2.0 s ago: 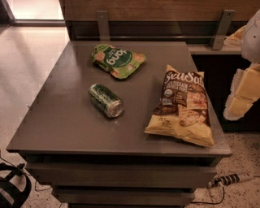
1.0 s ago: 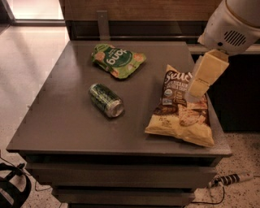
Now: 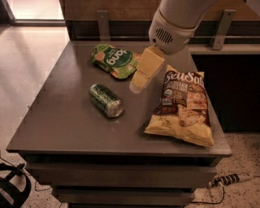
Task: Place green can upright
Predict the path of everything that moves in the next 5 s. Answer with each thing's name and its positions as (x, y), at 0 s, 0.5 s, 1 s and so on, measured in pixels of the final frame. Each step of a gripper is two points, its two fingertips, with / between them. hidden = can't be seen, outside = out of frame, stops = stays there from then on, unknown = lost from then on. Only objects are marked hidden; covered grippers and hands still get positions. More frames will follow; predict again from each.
robot gripper: (135, 91)/(159, 42) (131, 89)/(157, 41) (118, 90)/(157, 48) (102, 93)/(153, 58) (89, 98)/(140, 66) (81, 102)/(131, 74) (76, 106)/(126, 79) (78, 108)/(130, 83) (79, 110)/(132, 85) (88, 108)/(126, 89) (97, 106)/(119, 93)

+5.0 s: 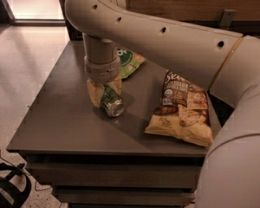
green can: (108, 100) (107, 98) (107, 97) (108, 93) (113, 83) (106, 80) (99, 82) (93, 83) (88, 85) (84, 86) (82, 88)
robot gripper: (97, 106)/(119, 93) (97, 105)/(119, 92) (97, 104)/(119, 91) (97, 100)/(119, 86) (100, 89)/(121, 75) (94, 85)/(114, 71) (87, 88)/(106, 73) (82, 90)/(100, 74) (77, 92)/(94, 75) (73, 93)/(90, 76) (70, 95)/(88, 78)

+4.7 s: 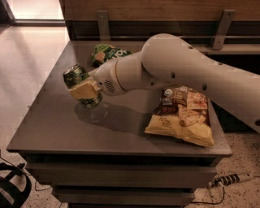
green can: (82, 86) (82, 90) (81, 93) (82, 90) (82, 89) (79, 93) (76, 95) (74, 94) (76, 91) (78, 89) (83, 86)
robot gripper: (71, 93)/(88, 76) (70, 96)/(88, 79) (68, 100)/(87, 82) (70, 96)/(89, 80) (69, 95)/(89, 79) (65, 101)/(86, 84) (62, 102)/(84, 86) (60, 100)/(83, 85) (61, 95)/(85, 82) (63, 92)/(87, 80) (68, 89)/(92, 78)

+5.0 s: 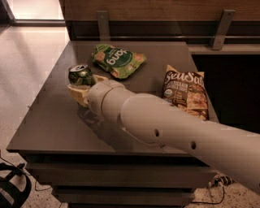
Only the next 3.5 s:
green can: (83, 86) (88, 85) (90, 85) stops
robot gripper: (68, 89)/(92, 78) (73, 87)/(96, 77) (76, 87)/(98, 78) (76, 89)/(99, 80) stops

